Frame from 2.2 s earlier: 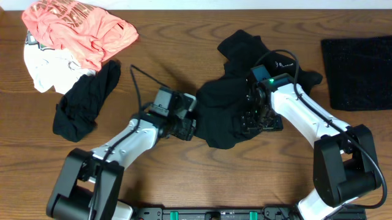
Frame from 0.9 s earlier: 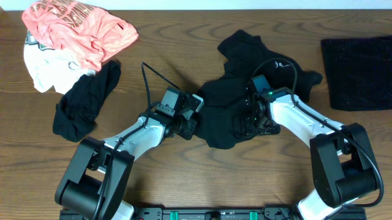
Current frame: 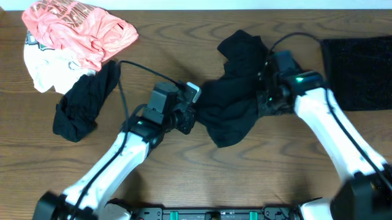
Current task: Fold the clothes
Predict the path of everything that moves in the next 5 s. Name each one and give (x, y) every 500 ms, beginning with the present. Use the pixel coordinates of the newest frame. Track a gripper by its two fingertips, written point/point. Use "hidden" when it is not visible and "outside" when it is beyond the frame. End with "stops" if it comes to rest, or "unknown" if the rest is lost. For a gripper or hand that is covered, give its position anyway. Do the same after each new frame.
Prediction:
black t-shirt with small white logo: (246, 89) (241, 85) (272, 83) (305, 90) (268, 62) (244, 54) (231, 54) (231, 55) (230, 56) stops
robot's left gripper: (196, 110)/(197, 110) (180, 88)/(181, 89) (127, 61)/(128, 61) (135, 69)/(136, 69) (149, 69)/(150, 69) (155, 67)/(156, 67) (161, 70)/(162, 70) (169, 76)/(170, 76) (142, 78)/(165, 79) (145, 80)/(167, 81) (146, 80)/(168, 81)
robot's right gripper: (264, 107)/(264, 107) (276, 89)/(276, 89) (321, 52)/(321, 52) (334, 44)/(334, 44) outside outside (250, 24)/(270, 22) (250, 49)/(273, 46) (234, 75)/(251, 73) (229, 89)/(247, 86) (253, 97)/(253, 97)

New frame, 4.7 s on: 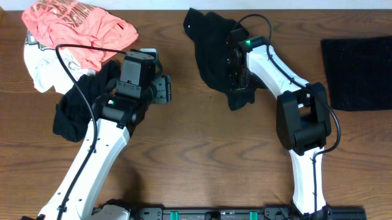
black t-shirt with small white logo: (230, 56) (236, 60) (253, 63) (255, 63) (255, 63) (255, 63) (255, 63) (254, 65) (252, 70) (254, 79) (255, 81)
robot's left gripper: (145, 80)/(167, 81) (146, 80)/(168, 81) (146, 81)/(168, 81) (146, 82)/(168, 82) (133, 83)/(155, 82) (133, 83)/(155, 82) (136, 86)/(157, 85) (137, 82)/(158, 82) (138, 84)/(159, 84) (164, 80)/(182, 84) (185, 74)/(205, 80)
robot's right gripper: (239, 91)/(241, 91) (270, 96)/(270, 96) (283, 66)/(310, 69) (227, 58)/(249, 54) (220, 75)/(237, 71) (223, 79)/(236, 75) (234, 81)/(235, 80) (240, 99)/(240, 99) (249, 93)/(250, 93) (240, 86)/(269, 77) (253, 77)/(279, 72)

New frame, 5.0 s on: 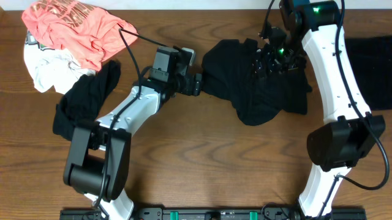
black t-shirt with small white logo: (255, 81) (255, 81) (255, 81) (254, 80) (245, 79) (230, 82) (223, 83) (212, 85) (208, 86) stops
robot's left gripper: (185, 74)/(205, 80) (189, 71)/(208, 77) (198, 78)/(211, 83) (201, 80)/(201, 80) (176, 55)/(177, 56) (159, 58)/(160, 58) (150, 59)/(151, 59) (138, 58)/(139, 58) (136, 60)/(137, 60) stops
robot's right gripper: (253, 77)/(279, 72) (253, 76)/(278, 71) (254, 76)/(278, 71) (257, 76)/(280, 71) (261, 77)/(284, 74) (245, 97)/(265, 94) (240, 115)/(258, 111) (248, 113)/(266, 108) (245, 117)/(262, 114) (242, 120)/(255, 119) (250, 117)/(250, 117)

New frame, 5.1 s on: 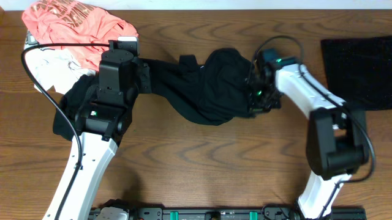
black t-shirt with small white logo: (206, 86) (212, 83) (212, 88) (211, 92) (211, 98) (208, 123) (224, 120) (230, 83) (229, 83) (226, 94) (228, 116)
robot's left gripper: (136, 62)/(137, 63) (135, 62)/(135, 62) (106, 56)/(107, 56) (98, 61)/(99, 61) (96, 62)/(97, 62) (60, 96)/(62, 97) (110, 58)/(111, 58) (143, 39)/(144, 39) (145, 35)/(146, 35) (124, 55)/(125, 55) (110, 84)/(111, 84)
robot's right gripper: (252, 113)/(252, 113) (302, 55)/(302, 55) (322, 50)/(322, 50) (355, 41)/(355, 41) (362, 53)/(362, 53) (391, 90)/(391, 90) (377, 72)/(377, 72) (350, 56)/(350, 56) (342, 53)/(342, 53) (360, 67)/(360, 67) (371, 86)/(371, 86)

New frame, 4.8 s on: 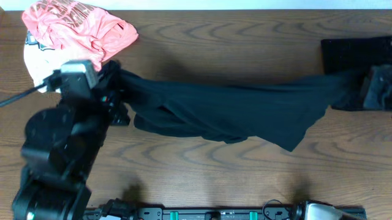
black t-shirt with small white logo: (230, 109) (225, 130) (222, 127) (219, 117) (218, 109) (220, 104) (221, 105) (221, 105) (221, 105) (221, 104) (224, 98)
robot's left gripper: (114, 72)/(115, 72) (101, 101)/(102, 100) (110, 90)/(111, 90) (127, 70)/(128, 69) (143, 53)/(144, 53) (153, 52)/(153, 52) (147, 54)/(158, 53) (147, 55)/(158, 54) stops
robot's right gripper: (369, 77)/(369, 77) (356, 105)/(356, 105) (348, 103)/(348, 103) (332, 77)/(332, 77) (316, 59)/(316, 59) (297, 44)/(311, 45) (282, 62)/(309, 65) (275, 89)/(294, 93) (275, 97)/(292, 101) (282, 95)/(286, 96) (291, 66)/(291, 66)

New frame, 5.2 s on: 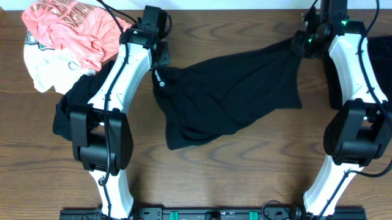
black t-shirt with small white logo: (228, 93) (230, 93) (230, 93) (230, 93) (230, 93) (230, 93) (228, 90) (221, 78) (219, 80) stops
robot's left gripper: (147, 59)/(158, 58) (149, 63)/(159, 62) (158, 73)/(168, 73) (161, 67)/(171, 66) (162, 71)/(172, 70) (168, 67)/(169, 67) (157, 52)/(158, 52) (140, 34)/(140, 34) (131, 30)/(132, 30) (130, 30)/(130, 30) (99, 37)/(100, 37)
robot's right gripper: (296, 49)/(296, 49) (300, 50)/(300, 50) (300, 53)/(300, 53) (300, 53)/(300, 53) (300, 53)/(300, 53) (300, 53)/(300, 53) (304, 46)/(304, 46) (320, 34)/(320, 34) (320, 47)/(320, 47) (317, 47)/(317, 47) (342, 54)/(342, 54)

